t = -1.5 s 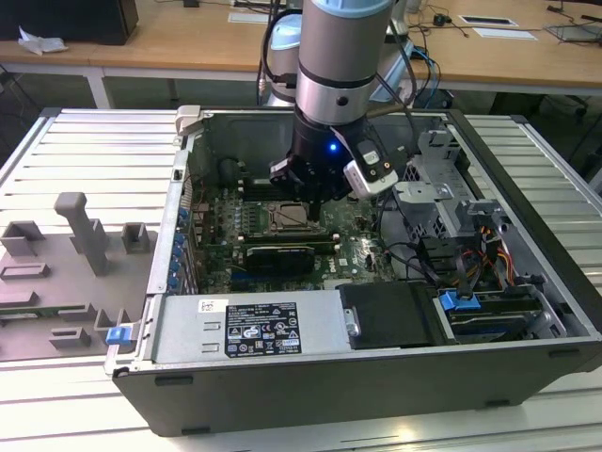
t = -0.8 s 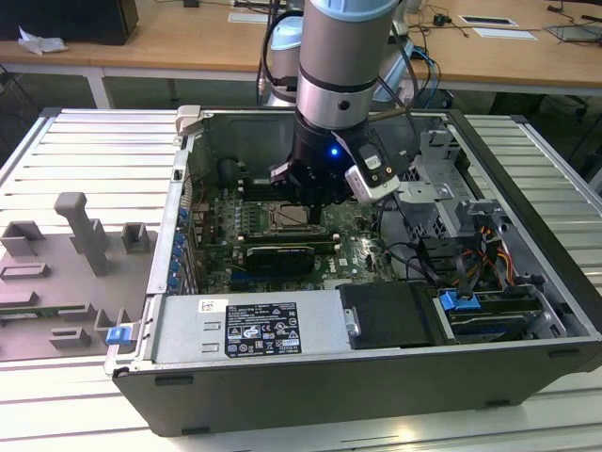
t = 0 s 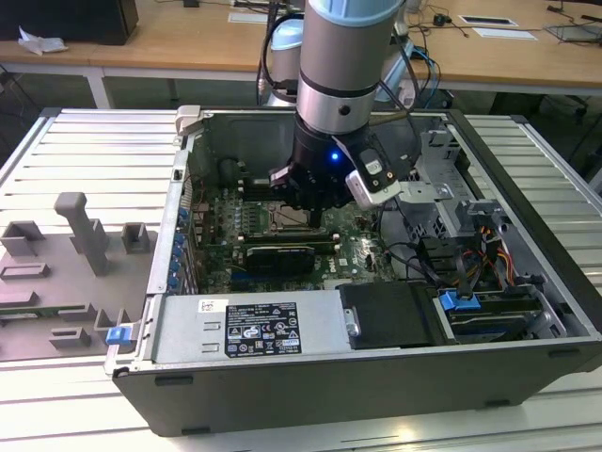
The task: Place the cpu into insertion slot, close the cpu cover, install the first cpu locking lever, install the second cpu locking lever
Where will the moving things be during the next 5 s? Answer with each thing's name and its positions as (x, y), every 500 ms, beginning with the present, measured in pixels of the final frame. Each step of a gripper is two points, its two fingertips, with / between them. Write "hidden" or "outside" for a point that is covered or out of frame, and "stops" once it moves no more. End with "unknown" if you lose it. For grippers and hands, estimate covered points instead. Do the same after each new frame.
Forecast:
gripper: (311, 225)/(311, 225) (302, 224)/(301, 224) (299, 227)/(299, 227) (295, 222)/(295, 222) (284, 225)/(284, 225) (278, 230)/(278, 230) (278, 228)/(277, 228) (277, 229)/(277, 229) (276, 231)/(275, 231) (269, 232)/(269, 232) (268, 232)/(267, 232)

